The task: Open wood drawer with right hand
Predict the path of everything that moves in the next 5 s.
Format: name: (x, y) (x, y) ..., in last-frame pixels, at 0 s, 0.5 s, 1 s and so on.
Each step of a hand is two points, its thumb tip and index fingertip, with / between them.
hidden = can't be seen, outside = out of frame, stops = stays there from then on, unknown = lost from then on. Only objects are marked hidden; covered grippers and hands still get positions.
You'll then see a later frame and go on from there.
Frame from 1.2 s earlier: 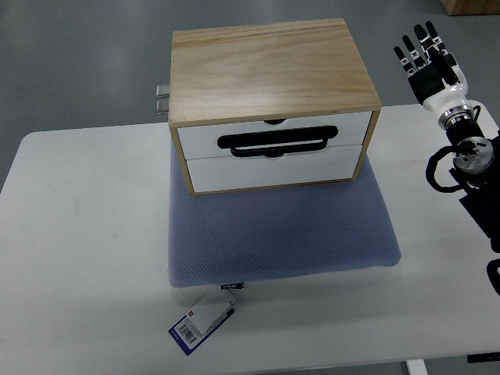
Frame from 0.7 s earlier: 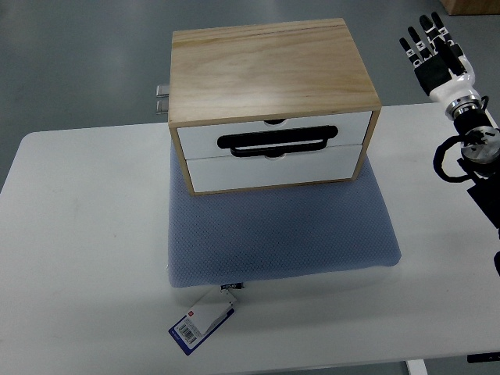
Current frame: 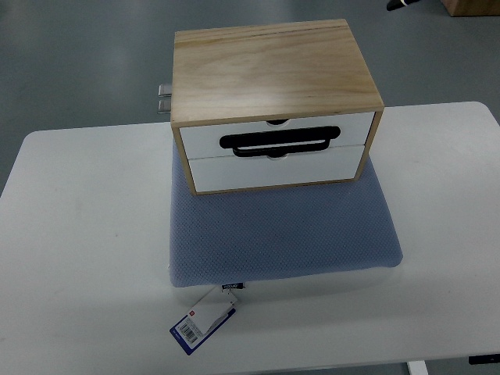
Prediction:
white-fronted wooden drawer with black handle: (275, 136) (275, 136) (275, 136) (275, 136) (275, 136) (275, 136) (275, 136) (275, 136) (276, 141) (279, 155) (284, 166)
black and white five-fingered robot hand: (389, 9)/(383, 0) (359, 25)/(348, 0) (329, 41)/(313, 0) (305, 108)/(290, 64) (286, 158)/(276, 114) (274, 168)/(271, 123) (278, 184)/(277, 136) (294, 188)/(291, 141) (302, 200)/(298, 155) (310, 223)/(298, 181) (321, 235)/(307, 192)

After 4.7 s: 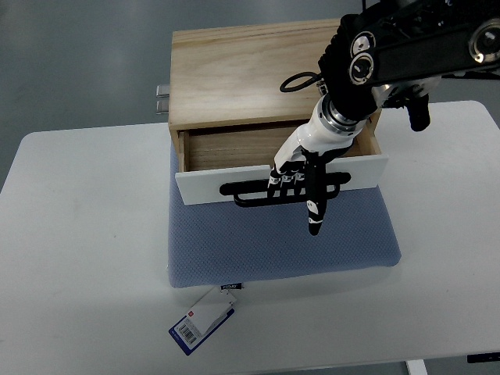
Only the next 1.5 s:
white-fronted wooden drawer with black handle: (281, 161) (285, 169) stops
black and white five-fingered robot hand: (314, 234)/(298, 193) (326, 236)/(313, 192) (336, 52)/(326, 38) outside

